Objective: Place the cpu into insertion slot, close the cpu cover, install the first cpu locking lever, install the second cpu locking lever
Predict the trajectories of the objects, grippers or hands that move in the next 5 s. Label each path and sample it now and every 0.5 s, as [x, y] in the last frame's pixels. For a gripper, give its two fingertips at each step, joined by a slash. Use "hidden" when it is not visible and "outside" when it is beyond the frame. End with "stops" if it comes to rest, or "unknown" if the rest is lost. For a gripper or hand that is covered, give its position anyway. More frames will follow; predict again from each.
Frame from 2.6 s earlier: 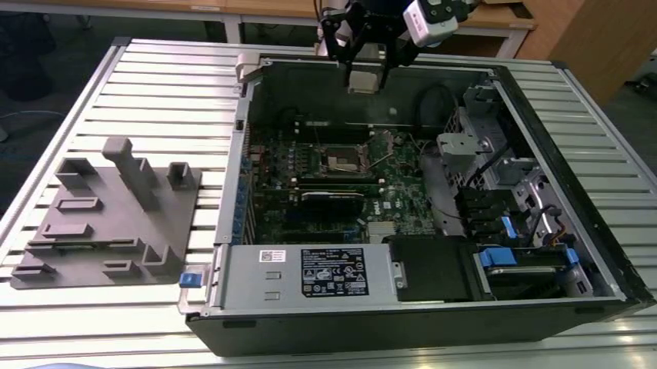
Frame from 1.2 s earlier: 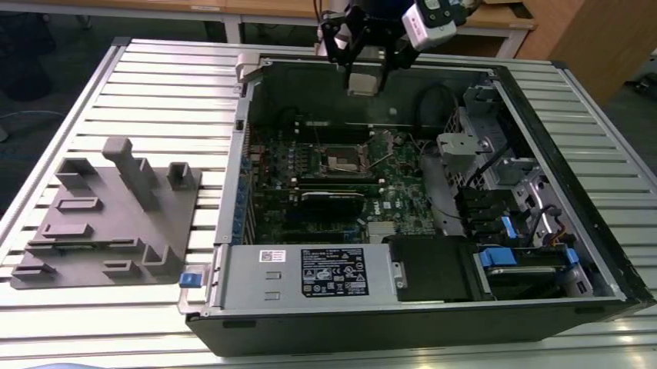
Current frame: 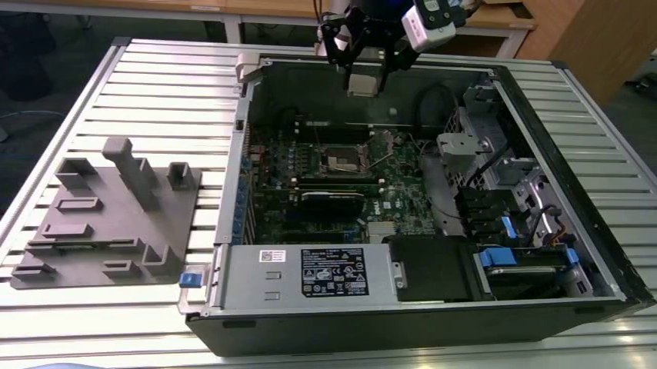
silver cpu: [362, 86] [362, 87] [361, 90] [360, 93] [360, 95] [360, 96] [360, 97] stops
gripper: [378, 87]/[348, 85] [378, 88]/[348, 86] [377, 90]/[347, 88] [376, 94]/[347, 92] [376, 95]/[347, 93] [376, 96]/[347, 94] [375, 98]/[346, 96] [375, 99]/[346, 97] stops

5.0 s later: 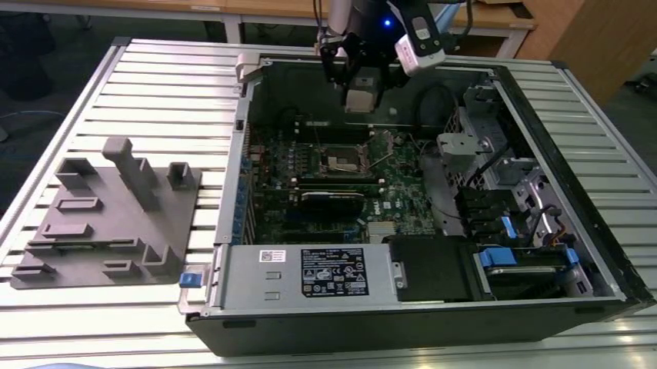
gripper: [374, 103]/[346, 101] [374, 106]/[345, 104] [373, 107]/[345, 106] [373, 107]/[345, 106] [373, 109]/[344, 108] [372, 111]/[344, 110] stops

